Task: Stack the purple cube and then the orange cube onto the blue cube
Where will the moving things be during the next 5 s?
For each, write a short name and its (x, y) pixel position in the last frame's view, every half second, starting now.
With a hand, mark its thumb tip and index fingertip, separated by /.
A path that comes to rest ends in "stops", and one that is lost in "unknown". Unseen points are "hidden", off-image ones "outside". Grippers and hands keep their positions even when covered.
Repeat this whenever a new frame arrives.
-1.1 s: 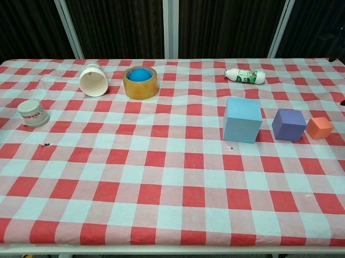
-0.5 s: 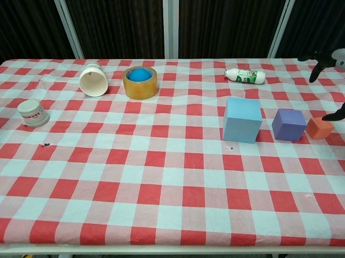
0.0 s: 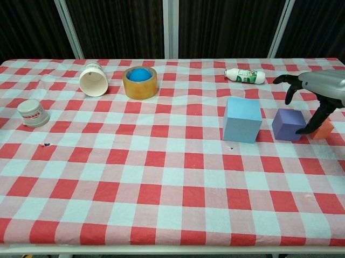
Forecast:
purple cube: (289, 125) (288, 125) (289, 105) (266, 81) (254, 93) (252, 96) (249, 98) stops
five-fingered robot hand: (296, 132)/(287, 104) (291, 130)/(289, 111) (291, 109)/(291, 90) (267, 85)/(266, 65) (254, 96)/(255, 76) (253, 98)/(252, 78) (252, 98)/(247, 76) (298, 92)/(292, 68) (332, 119)/(316, 99) (333, 132)/(320, 113) (323, 132)/(315, 116)

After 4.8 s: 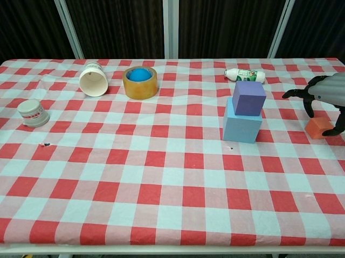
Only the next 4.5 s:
orange cube: (319, 128) (321, 125) (295, 90) (280, 47) (268, 64) (266, 73) (258, 77) (256, 81) stops
five-fingered robot hand: (322, 134)/(312, 117) (323, 130)/(320, 115) (298, 95)/(295, 78) (281, 50)/(280, 32) (268, 67)/(266, 51) (266, 76)/(264, 61) (258, 80)/(256, 65) (254, 82)/(247, 68) (270, 68)/(249, 38) outside

